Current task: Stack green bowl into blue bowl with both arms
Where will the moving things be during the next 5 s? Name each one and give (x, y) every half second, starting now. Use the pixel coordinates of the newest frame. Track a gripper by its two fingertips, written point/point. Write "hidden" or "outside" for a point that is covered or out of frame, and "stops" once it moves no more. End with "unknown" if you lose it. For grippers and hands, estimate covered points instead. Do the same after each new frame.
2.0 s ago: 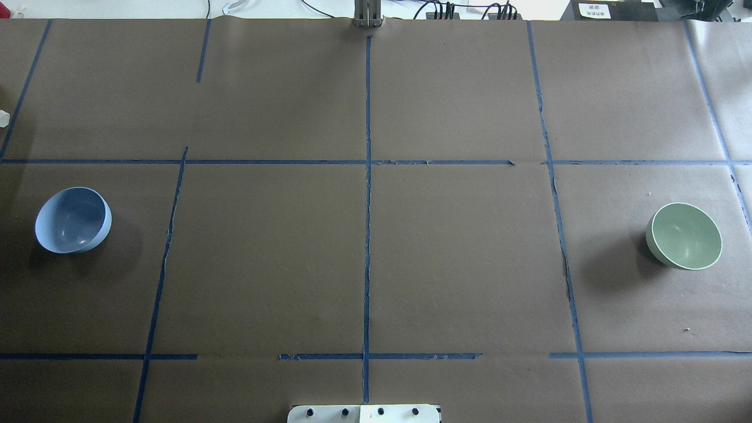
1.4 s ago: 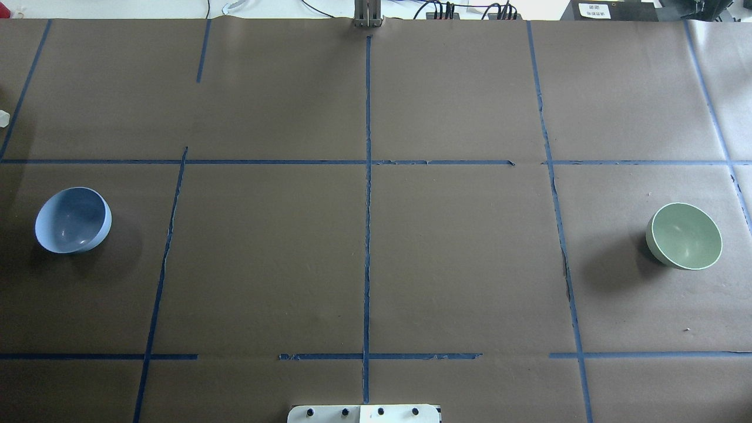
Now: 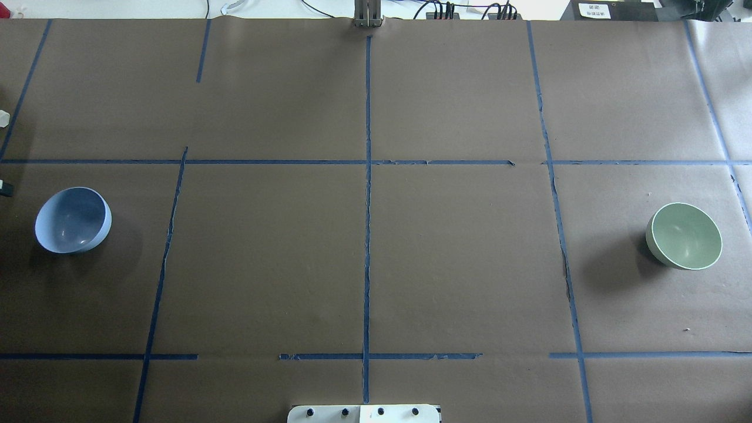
blue bowl: (73, 220) (73, 220) (80, 218) (141, 189) (240, 164) (329, 192) (361, 214) stops
robot's left gripper: outside/(38, 203) (24, 223)/(62, 217) (50, 223)/(54, 223) (96, 204)/(97, 204) (232, 175)/(233, 174) (317, 208)/(319, 207) (329, 222)/(331, 222) (317, 223)/(345, 213) (264, 197)/(306, 178) (190, 189)/(244, 174) (166, 186)/(221, 172)
robot's right gripper: outside outside outside outside outside outside outside outside outside outside (712, 217)/(749, 222)

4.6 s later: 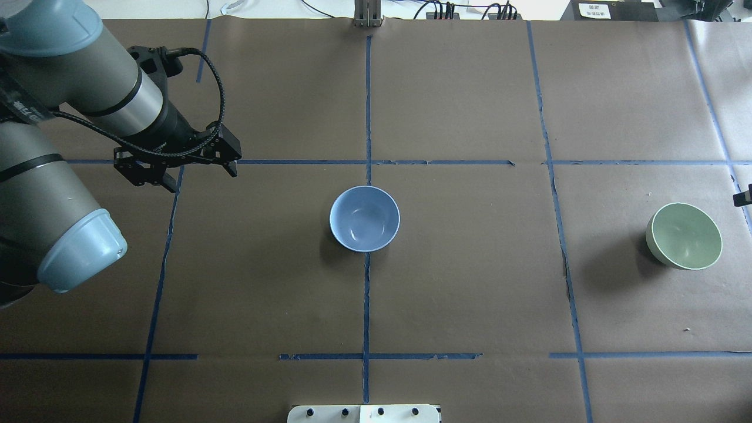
green bowl: (684, 236) (684, 236) (684, 236) (675, 231) (644, 201) (571, 151) (497, 170) (423, 191) (360, 210) (363, 215) (364, 215)
robot's left gripper: (179, 187)/(233, 172) (163, 187)/(219, 173) (161, 189)/(216, 175) (160, 189)/(216, 175) (145, 185)/(202, 171) (132, 185)/(189, 172) (125, 195)/(180, 183) (120, 197)/(176, 185) (116, 199)/(172, 187) (110, 202)/(166, 189) (65, 184)/(124, 175)
robot's right gripper: (740, 197)/outside (703, 223)/(740, 228) (695, 234)/(731, 240) (701, 238)/(706, 239) (661, 201)/(663, 201) (550, 157)/(552, 158) (444, 191)/(446, 191) (397, 219)/(399, 219) (389, 213)/(396, 214) (386, 197)/(418, 205) (432, 178)/(475, 183)

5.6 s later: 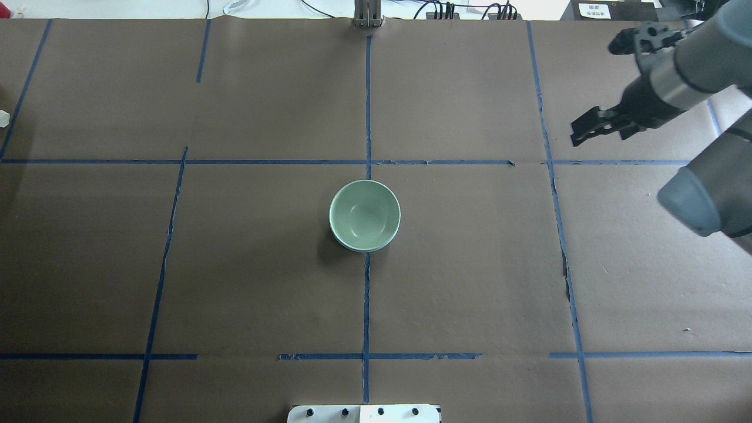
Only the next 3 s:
robot's right gripper: (557, 144)/(601, 139) (720, 153)/outside outside outside outside outside outside

